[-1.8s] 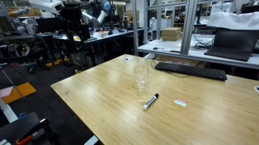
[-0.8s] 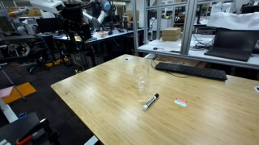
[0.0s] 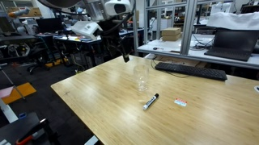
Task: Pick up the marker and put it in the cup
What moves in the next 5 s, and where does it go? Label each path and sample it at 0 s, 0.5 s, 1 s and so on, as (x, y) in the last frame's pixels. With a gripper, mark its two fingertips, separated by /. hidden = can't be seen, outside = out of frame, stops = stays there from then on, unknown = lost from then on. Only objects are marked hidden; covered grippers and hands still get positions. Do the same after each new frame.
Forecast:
gripper: (127, 60)/(114, 55) (138, 70)/(123, 64) (138, 70)/(123, 64) (138, 71)/(124, 65) (148, 81)/(134, 74) (157, 77)/(141, 72) (158, 84)/(143, 78) (157, 85)/(142, 79) (160, 92)/(145, 85) (162, 97)/(147, 90) (164, 99)/(149, 92)

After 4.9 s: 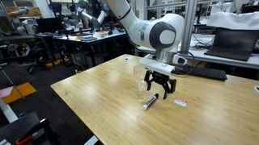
black and white marker: (151, 101) (151, 101) (151, 102) (154, 99) (159, 90) (159, 62) (142, 51) (137, 53) (144, 57) (143, 58) (142, 62)
gripper: (164, 98)/(149, 91) (163, 103)/(148, 95) (160, 102)/(149, 96) (158, 101)/(154, 99) (164, 88)/(161, 87) (169, 55)/(165, 55) (144, 42)/(141, 42) (140, 45)/(138, 45) (150, 50)/(147, 50) (147, 51)/(145, 50) (148, 53)/(142, 52)

